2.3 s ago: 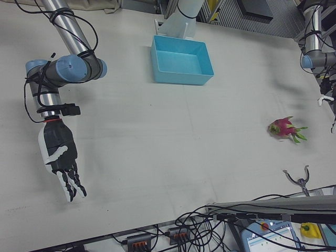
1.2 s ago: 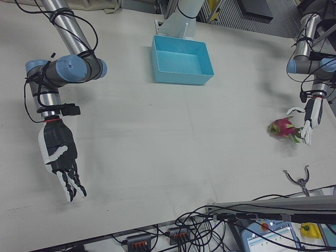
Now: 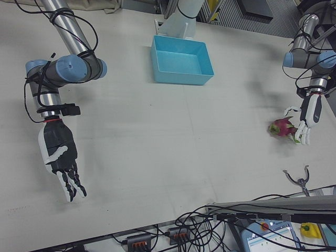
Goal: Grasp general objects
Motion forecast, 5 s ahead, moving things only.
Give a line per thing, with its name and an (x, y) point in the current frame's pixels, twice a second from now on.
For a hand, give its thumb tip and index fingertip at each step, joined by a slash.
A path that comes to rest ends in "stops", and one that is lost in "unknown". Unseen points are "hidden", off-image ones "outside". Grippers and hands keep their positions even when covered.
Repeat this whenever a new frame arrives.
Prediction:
right robot hand: (285, 114)/(296, 139) (282, 112)/(295, 140) (278, 110)/(293, 141) (278, 111)/(293, 141) (277, 112)/(293, 141) (277, 113)/(292, 142) (276, 115)/(290, 142) (275, 117)/(288, 143) (275, 119)/(286, 144) stops

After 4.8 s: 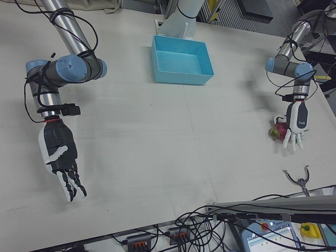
pink dragon fruit: (284, 131) (284, 129) (285, 127) (285, 124) (286, 116) (286, 108) (283, 96) (280, 83) (268, 73) (252, 64) (237, 56)
right robot hand: (275, 122)/(285, 147) (275, 121)/(286, 142) (275, 119)/(287, 138) (276, 117)/(288, 133) (277, 109)/(288, 126) (278, 100)/(287, 117) (278, 88)/(284, 101) (278, 76)/(281, 85) (268, 66)/(267, 73) (255, 56)/(250, 63) (241, 49)/(233, 55)

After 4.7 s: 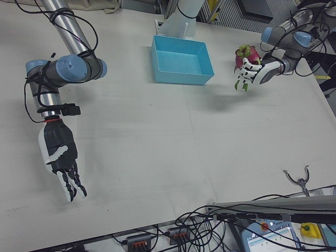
pink dragon fruit: (247, 61) (233, 54) (219, 48) (210, 44) (204, 40) (194, 44) (182, 50) (170, 57) (172, 56) (174, 55) (176, 54)
right robot hand: (251, 53)/(244, 59) (237, 47)/(228, 52) (223, 42)/(213, 45) (215, 38)/(203, 41) (209, 36)/(197, 37) (204, 35)/(191, 38) (200, 37)/(186, 41) (195, 38)/(180, 43) (210, 52)/(199, 60) (225, 66)/(220, 76) (236, 77)/(234, 88)

